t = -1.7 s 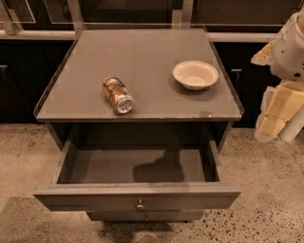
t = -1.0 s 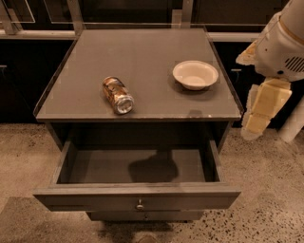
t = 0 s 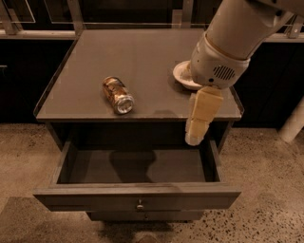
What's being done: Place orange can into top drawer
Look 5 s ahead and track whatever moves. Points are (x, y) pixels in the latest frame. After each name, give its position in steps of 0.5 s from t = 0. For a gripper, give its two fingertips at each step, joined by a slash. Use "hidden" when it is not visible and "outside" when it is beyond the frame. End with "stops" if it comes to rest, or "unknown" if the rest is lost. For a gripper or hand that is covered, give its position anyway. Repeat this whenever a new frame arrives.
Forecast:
robot gripper: (193, 141)/(182, 75) (176, 134)/(172, 68) (156, 123)/(154, 61) (141, 115)/(141, 57) (141, 117)/(146, 58) (128, 114)/(141, 64) (121, 114)/(136, 69) (116, 116)/(133, 73) (114, 116)/(131, 74) (111, 113)/(128, 71) (108, 112)/(125, 71)

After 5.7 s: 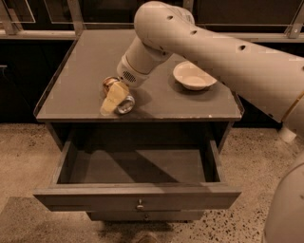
orange can: (118, 95) (115, 91) (114, 90) (114, 90) (117, 88) (132, 98) (159, 115) (171, 132) (179, 140) (184, 146) (188, 152)
robot gripper: (105, 112)/(122, 71) (109, 106)/(119, 79) (111, 103)/(119, 82) (113, 103)/(121, 82) (118, 101)/(126, 81) (135, 115)/(145, 90) (159, 135)/(169, 108) (170, 150)/(180, 126) (176, 157)/(185, 136) (180, 159)/(188, 142) (183, 163)/(190, 149)

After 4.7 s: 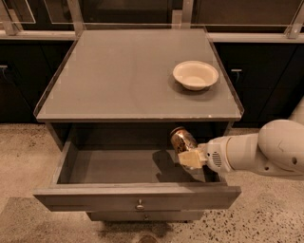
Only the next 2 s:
orange can: (186, 148) (188, 154) (190, 160) (188, 161) (183, 166)
robot gripper: (181, 160)/(189, 144) (183, 164)/(190, 151) (184, 168)/(191, 157) (182, 169)/(190, 156) (175, 169)/(186, 155)

